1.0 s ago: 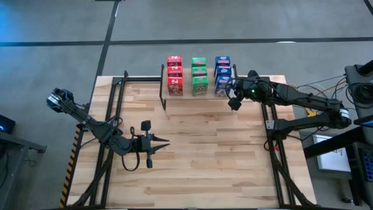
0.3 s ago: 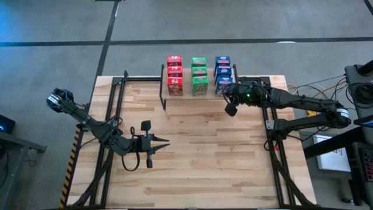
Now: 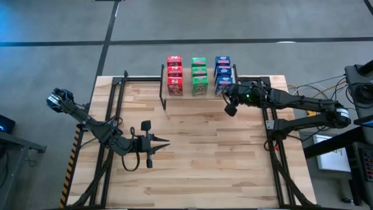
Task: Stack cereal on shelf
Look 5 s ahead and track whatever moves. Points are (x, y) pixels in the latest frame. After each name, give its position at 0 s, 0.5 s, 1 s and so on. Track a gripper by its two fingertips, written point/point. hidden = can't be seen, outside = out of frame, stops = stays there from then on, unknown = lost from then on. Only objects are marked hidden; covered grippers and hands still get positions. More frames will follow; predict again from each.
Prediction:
robot's left gripper: (170, 141)/(170, 143) (161, 136)/(161, 138) (146, 123)/(146, 124) (135, 115)/(135, 116) (135, 114)/(135, 116) (137, 114)/(137, 115) stops
robot's right gripper: (224, 94)/(224, 93) (216, 109)/(216, 109) (220, 112)/(220, 112) (227, 116)/(227, 116) (232, 117)/(232, 116) (241, 117)/(241, 117) (239, 115)/(239, 114) (236, 113)/(236, 113) stops

